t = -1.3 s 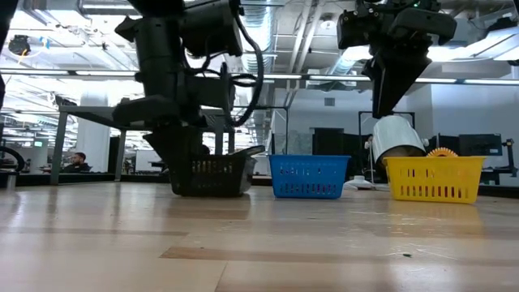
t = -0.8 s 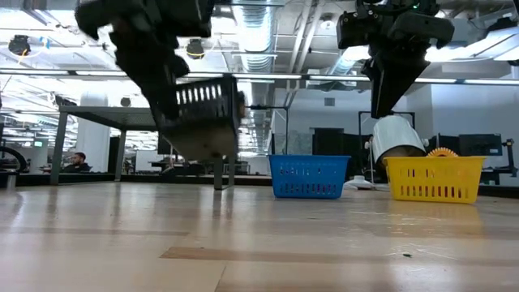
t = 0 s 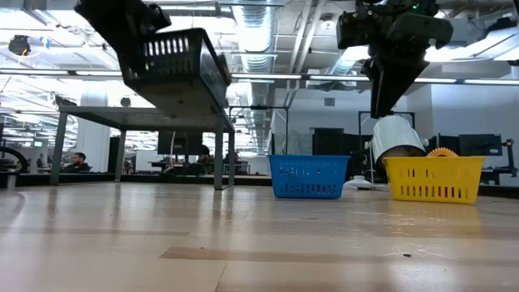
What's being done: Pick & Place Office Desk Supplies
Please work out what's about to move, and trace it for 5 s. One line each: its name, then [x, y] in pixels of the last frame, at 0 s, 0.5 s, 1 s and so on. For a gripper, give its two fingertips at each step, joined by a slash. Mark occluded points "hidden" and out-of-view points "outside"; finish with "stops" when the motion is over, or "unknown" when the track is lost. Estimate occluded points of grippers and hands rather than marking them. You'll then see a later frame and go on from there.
black plastic basket: [174, 73] [158, 67] [141, 61] [126, 60] [118, 75] [109, 90] [106, 95] [103, 95] stops
robot's left gripper: [144, 74]/[144, 74] [131, 53]/[131, 53] [131, 34]/[131, 34] [103, 59]/[103, 59] [95, 75]/[95, 75] [87, 88]/[87, 88] [82, 100]/[82, 100] [77, 99]/[73, 100] [79, 99]/[69, 100] [81, 94]/[72, 95] [81, 89]/[72, 89]

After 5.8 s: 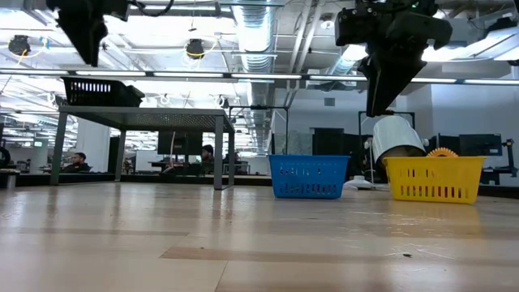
blue plastic basket: [308, 176] [308, 176] [308, 176] [308, 176] [303, 176] [298, 176] [293, 176] [283, 157] [273, 138] [256, 114] [227, 81]
red and black wires: [308, 186] [308, 186] [308, 186] [308, 186] [305, 186] [301, 186] [298, 186] hidden hidden hidden hidden
robot's left gripper: [95, 68]/[89, 66] [148, 50]/[140, 39] [227, 75]/[222, 69] [277, 119]/[276, 118] [280, 146]/[277, 148] [279, 172]/[275, 177] [277, 172]/[275, 178] [273, 177]/[271, 179] [246, 185]/[246, 185] [243, 106]/[243, 106] [215, 66]/[215, 66]
robot's right gripper: [375, 115]/[370, 116] [369, 118]/[366, 119] [360, 102]/[361, 103] [368, 79]/[368, 82] [363, 105]/[364, 106] [360, 112]/[361, 113] stops

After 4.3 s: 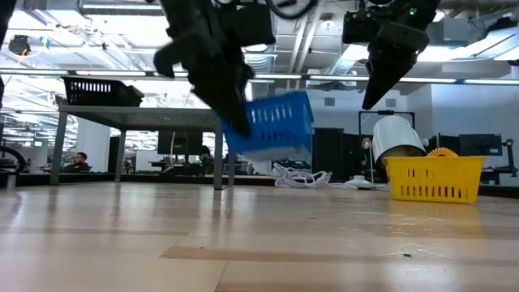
blue plastic basket: [268, 127] [239, 94] [210, 62] [184, 41] [171, 65] [159, 90] [157, 94] stops
red and black wires: hidden hidden hidden hidden hidden hidden hidden hidden [169, 65] [185, 75] [197, 73]
robot's left gripper: [248, 138]/[248, 138] [225, 79]/[225, 79] [199, 53]/[199, 53] [162, 41]/[162, 41] [147, 73]/[147, 73] [145, 89]/[145, 89] [145, 89]/[144, 89] [145, 88]/[143, 88] [162, 57]/[161, 52] [209, 29]/[201, 16] [209, 45]/[202, 37]
robot's right gripper: [366, 108]/[365, 109] [364, 109]/[363, 109] [362, 111]/[362, 111] [363, 110]/[362, 111] [366, 108]/[365, 109] [368, 107]/[367, 108] [368, 107]/[367, 108] [372, 109]/[370, 109] [395, 113]/[392, 115] [429, 158]/[422, 155] [425, 166]/[418, 161]

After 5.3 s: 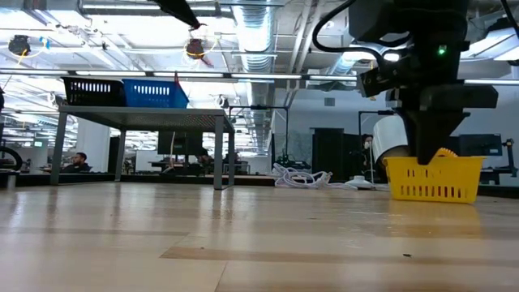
yellow plastic basket: [434, 179] [433, 179] [431, 179] [431, 179] [431, 179] [431, 179] [430, 179] [430, 179] [423, 179] [400, 171] [361, 155]
red and black wires: [193, 60] [185, 62] [176, 63] [170, 65] [165, 82] [169, 85] stops
robot's left gripper: [201, 28]/[198, 24] [191, 23]/[192, 25] [184, 30]/[185, 31] [177, 29]/[177, 29] [157, 52]/[158, 54] [169, 51]/[173, 55] [205, 17]/[203, 5] [213, 6]/outside [215, 3]/outside [215, 8]/outside [222, 33]/[219, 21]
robot's right gripper: [420, 163]/[414, 158] [412, 163]/[407, 158] [413, 163]/[407, 158] [413, 163]/[407, 158] [413, 163]/[407, 158] [416, 163]/[410, 158] [419, 162]/[413, 158] [413, 166]/[408, 162] [420, 177]/[419, 176] [406, 173]/[406, 173] [361, 143]/[361, 143]

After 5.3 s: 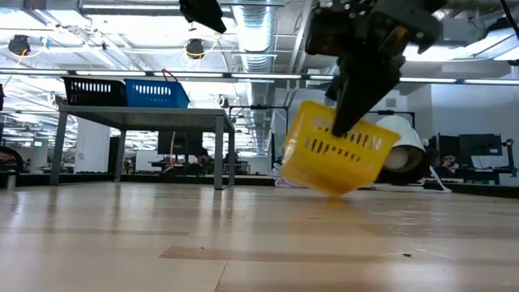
yellow plastic basket: [337, 149] [319, 166] [306, 175] [306, 175] [306, 175] [306, 175] [303, 175] [295, 176] [286, 119] [269, 71] [243, 55]
robot's left gripper: [225, 32]/[221, 20] [226, 29]/[222, 16] [225, 30]/[221, 17] [236, 9]/outside [299, 87]/[300, 73] [309, 150]/[312, 149] [286, 198]/[285, 205] [287, 190]/[287, 191] [278, 140]/[278, 140] [258, 82]/[258, 82] [240, 49]/[240, 49]
robot's right gripper: [338, 136]/[338, 136] [315, 153]/[315, 153] [312, 147]/[308, 151] [314, 77]/[306, 94] outside/[351, 1] outside/[372, 4] outside/[373, 7] outside/[376, 9] outside/[378, 11] outside/[374, 12] [378, 1]/[371, 14]

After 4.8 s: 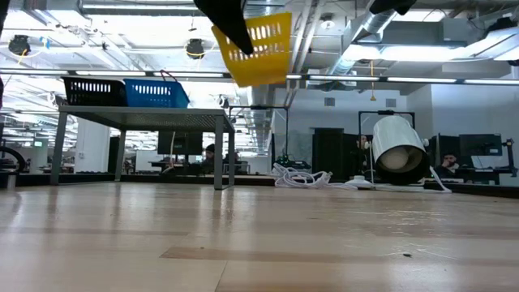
yellow plastic basket: [254, 50] [227, 62] [220, 83] [207, 94] stops
robot's left gripper: [251, 55]/[251, 55] [222, 65]/[222, 65] [215, 87]/[215, 87] [200, 101]/[200, 101] [198, 105]/[198, 106] [200, 102]/[197, 103] [207, 60]/[205, 59] outside outside outside outside
robot's right gripper: outside/[373, 12] [372, 8]/[367, 19] [366, 18]/[361, 28] [366, 17]/[361, 28] [366, 17]/[361, 27] [366, 17]/[361, 28] [366, 17]/[361, 27] outside outside [439, 14]/[426, 32] [433, 36]/[421, 53]

